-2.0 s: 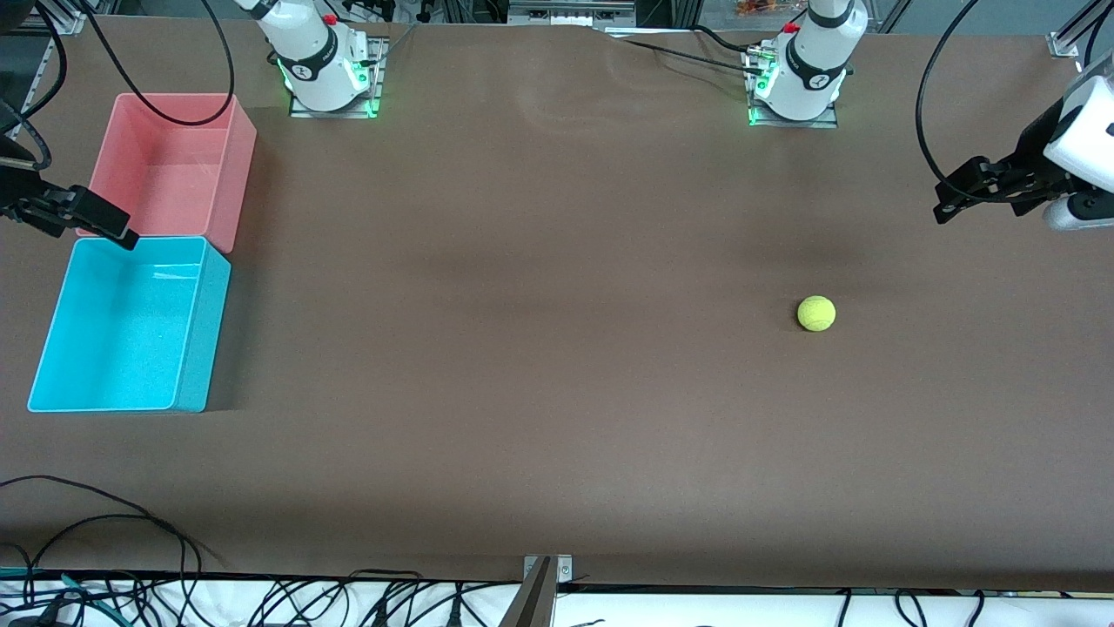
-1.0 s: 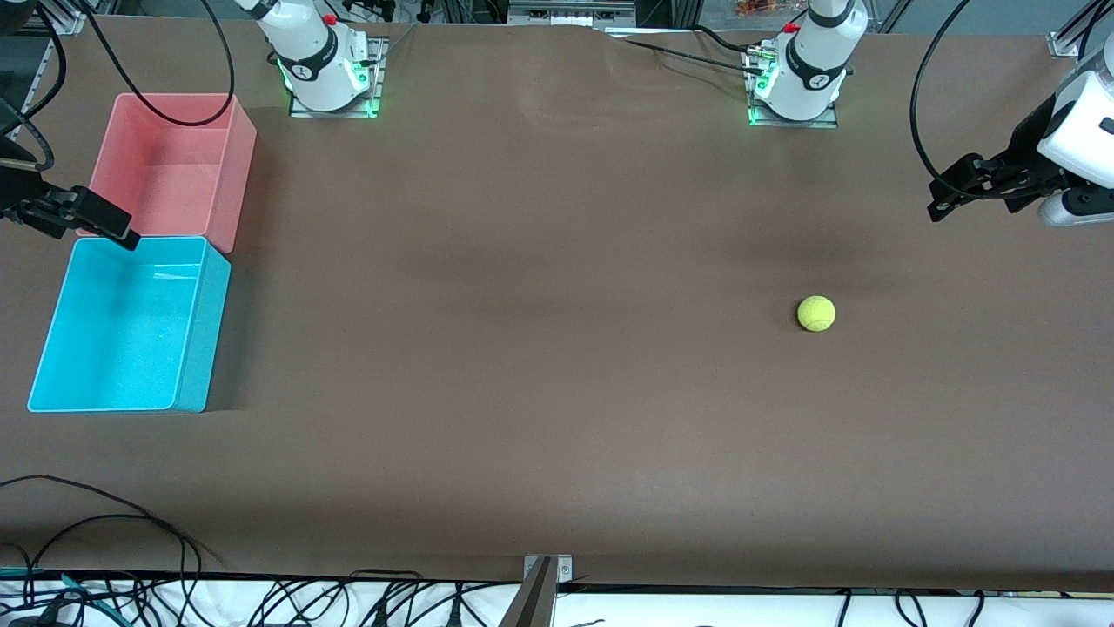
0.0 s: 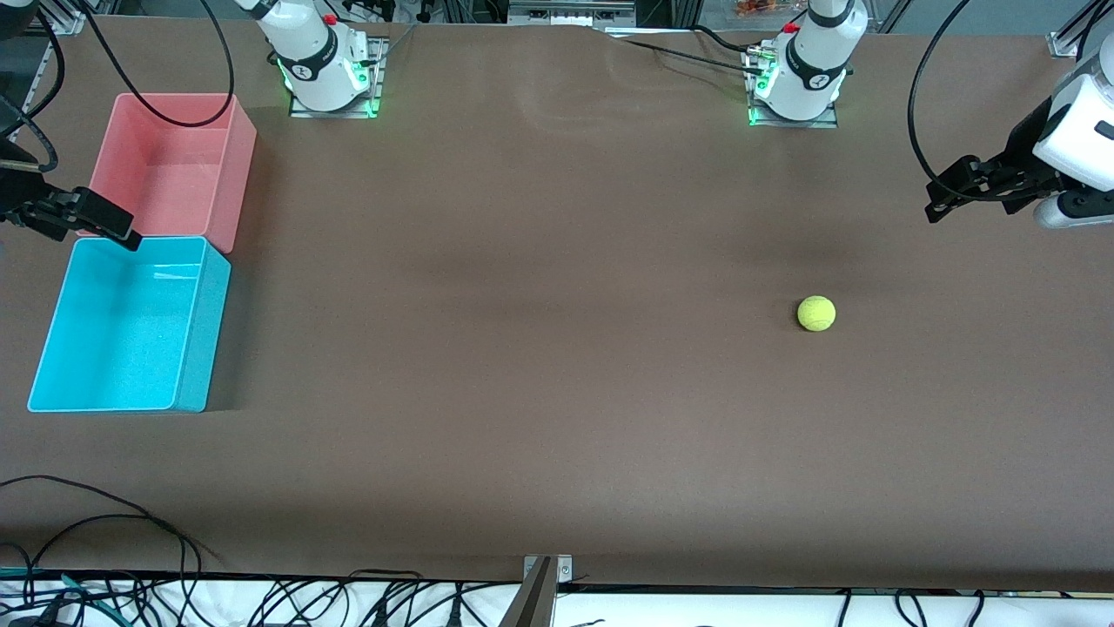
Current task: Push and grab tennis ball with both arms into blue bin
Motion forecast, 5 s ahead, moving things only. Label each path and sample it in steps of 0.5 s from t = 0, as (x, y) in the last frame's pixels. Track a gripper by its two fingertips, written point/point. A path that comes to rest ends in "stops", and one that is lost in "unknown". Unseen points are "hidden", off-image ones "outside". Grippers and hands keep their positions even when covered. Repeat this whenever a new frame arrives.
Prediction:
robot's left gripper: (932, 214)/(1001, 207) (932, 214)/(1001, 207) (931, 214)/(1001, 207) (931, 214)/(1001, 207) (931, 214)/(1001, 207) (931, 214)/(1002, 207) (931, 220)/(1000, 212) (937, 240)/(1003, 229) (910, 261)/(974, 251) (894, 261)/(956, 252) (872, 268)/(930, 260)

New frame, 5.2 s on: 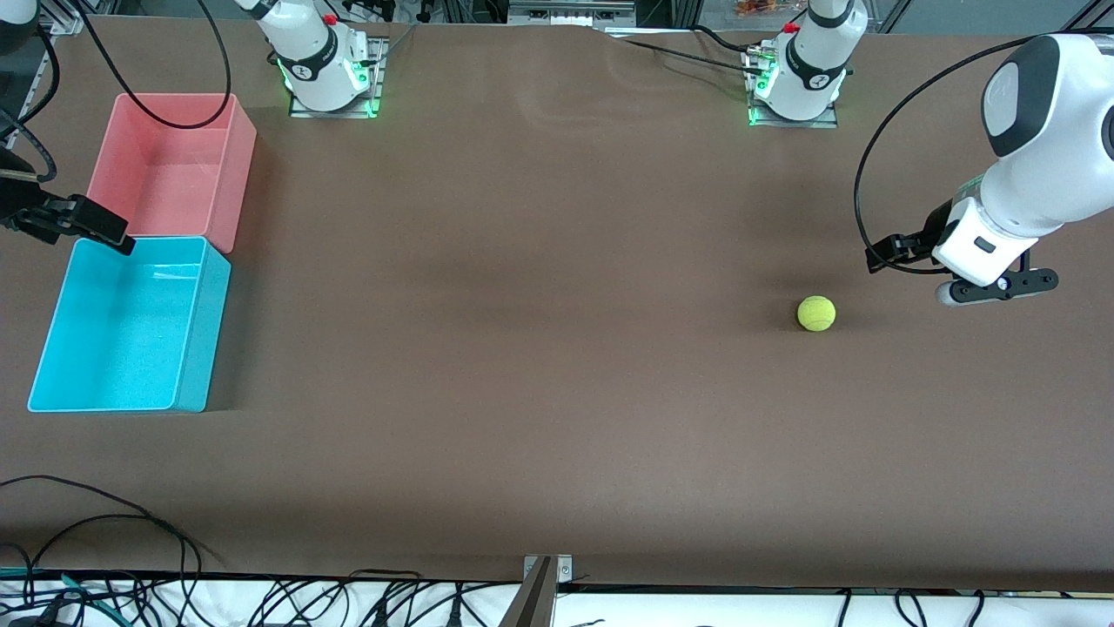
robot's left gripper: (871, 265)/(929, 257) (870, 276)/(924, 267) (860, 282)/(912, 275) (853, 285)/(903, 289) (848, 280)/(885, 295) (864, 285)/(873, 294) (867, 294)/(867, 295) (855, 308)/(855, 308) (843, 309)/(843, 310) (840, 314)/(840, 314) (833, 316)/(833, 316)

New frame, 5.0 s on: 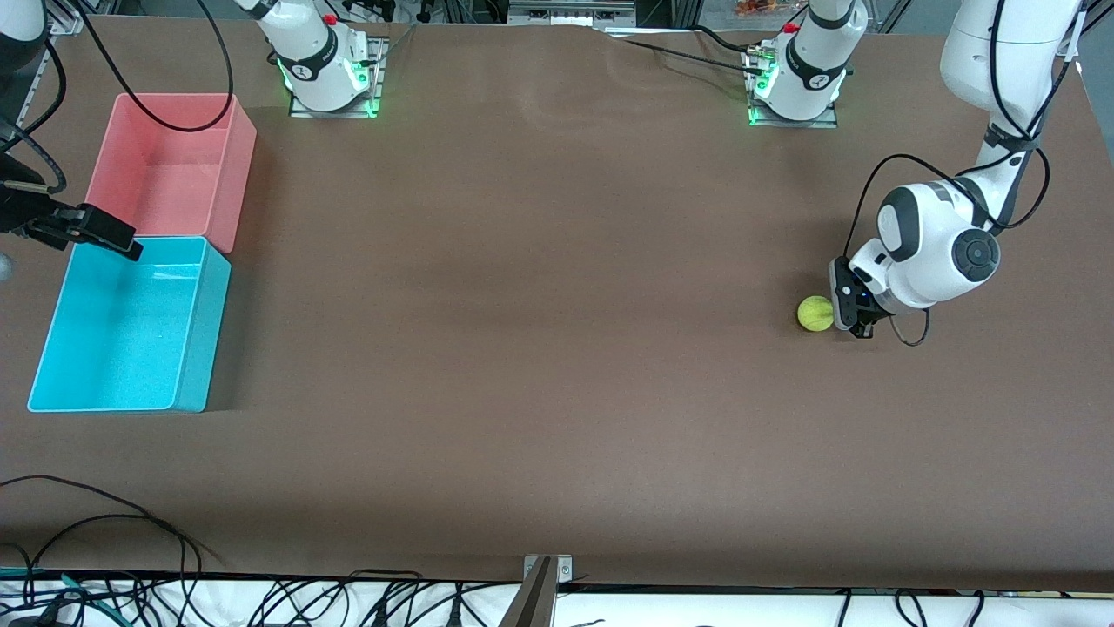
yellow tennis ball: (816, 313) (790, 315) (674, 312) (550, 308) (446, 309) (354, 311) (279, 315) (234, 320) (248, 325) stops
robot's left gripper: (834, 316)/(834, 316) (813, 320)/(813, 321) (719, 313)/(719, 314) (734, 321)/(734, 321) (777, 312)/(786, 329) (810, 292)/(837, 333) (844, 287)/(880, 330) (898, 269)/(943, 311) (928, 242)/(981, 284) (931, 208)/(996, 242) (933, 182)/(1005, 203)
robot's right gripper: (69, 244)/(135, 253) (70, 245)/(136, 254) (71, 245)/(137, 255) (75, 248)/(140, 257) (75, 248)/(141, 257) (76, 248)/(142, 257) (74, 249)/(140, 256) (70, 251)/(138, 254) (60, 250)/(128, 255) (77, 259)/(143, 263) (107, 288)/(169, 294)

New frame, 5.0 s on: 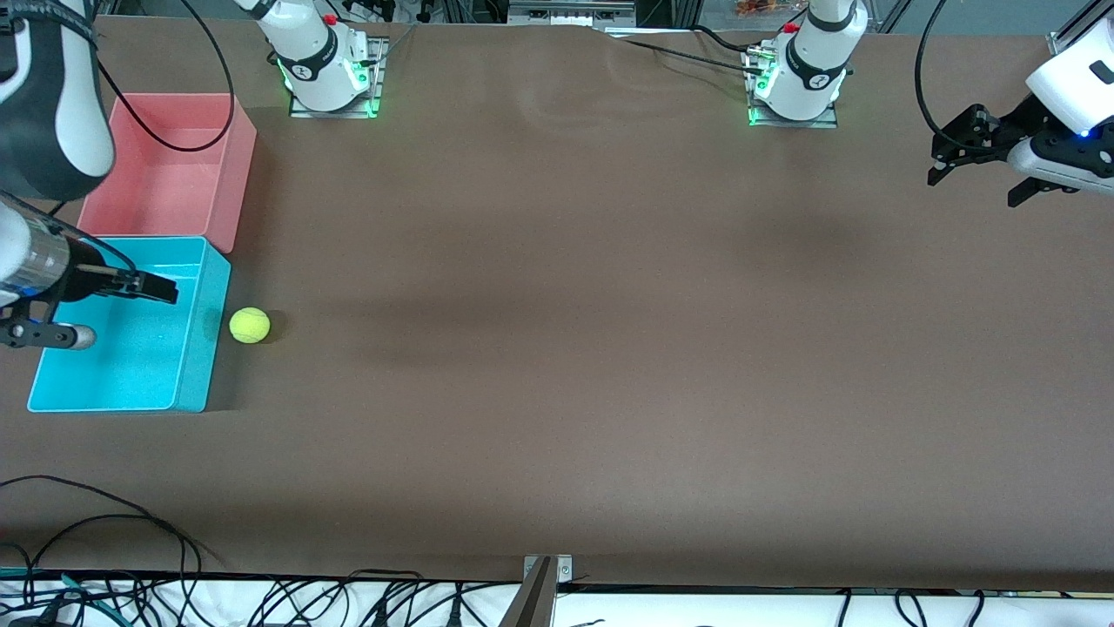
yellow tennis ball: (249, 326) (249, 326) (249, 326) (249, 326) (249, 326) (249, 326) (249, 326) (250, 326) (254, 326) (235, 320) (191, 311)
robot's left gripper: (934, 180)/(1006, 200) (950, 184)/(1028, 199) (950, 184)/(1027, 199) (949, 186)/(1025, 201) (934, 184)/(1010, 201) (938, 186)/(1014, 202) (955, 199)/(1028, 212) (966, 214)/(1038, 226) stops
robot's right gripper: (111, 289)/(173, 296) (140, 292)/(198, 302) (151, 288)/(208, 298) (171, 285)/(226, 294) (188, 296)/(240, 303) (208, 310)/(256, 316) (216, 317)/(262, 322) (232, 324)/(268, 328) (236, 326)/(264, 329) (217, 321)/(247, 324) (181, 311)/(215, 314)

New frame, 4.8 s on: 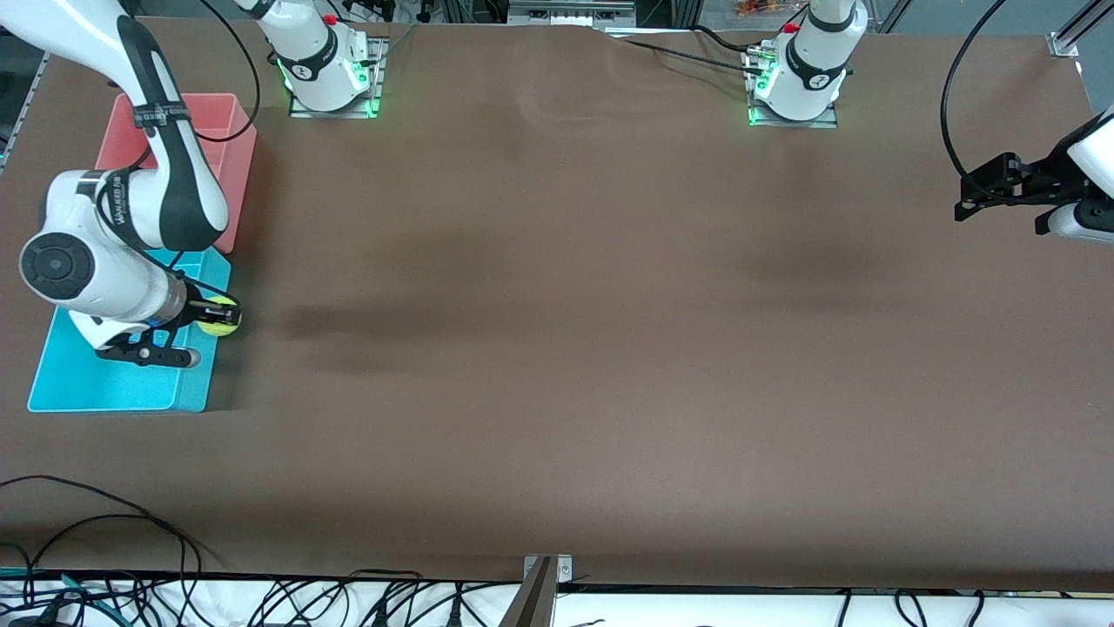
yellow tennis ball: (218, 315) (163, 306) (133, 295) (129, 289) (129, 286) (135, 285) (140, 284) (146, 284) stops
robot's right gripper: (198, 315)/(230, 319) (142, 306)/(177, 307) (112, 298)/(146, 297) (108, 290)/(140, 289) (109, 288)/(139, 286) (121, 286)/(149, 285) (126, 287)/(154, 285) (117, 285)/(157, 282) (105, 289)/(152, 286) (71, 308)/(123, 303) (85, 321)/(139, 315)

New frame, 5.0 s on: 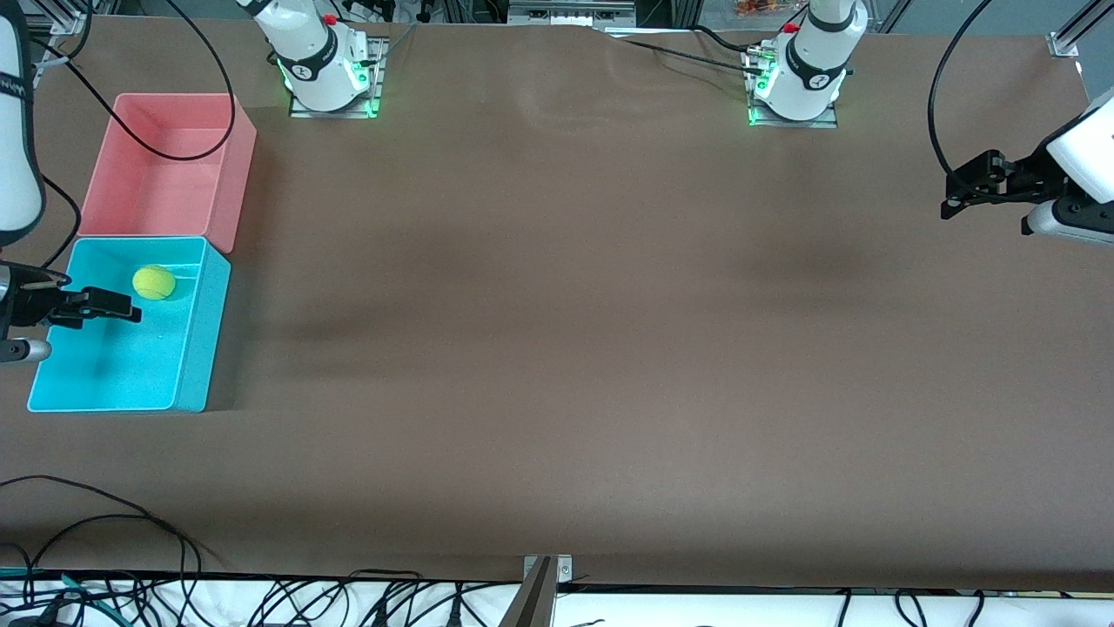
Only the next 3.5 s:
robot's right gripper: (85, 322)/(138, 316) (68, 313)/(126, 307) (67, 298)/(132, 287) (33, 256)/(106, 253) (33, 248)/(102, 249) stops

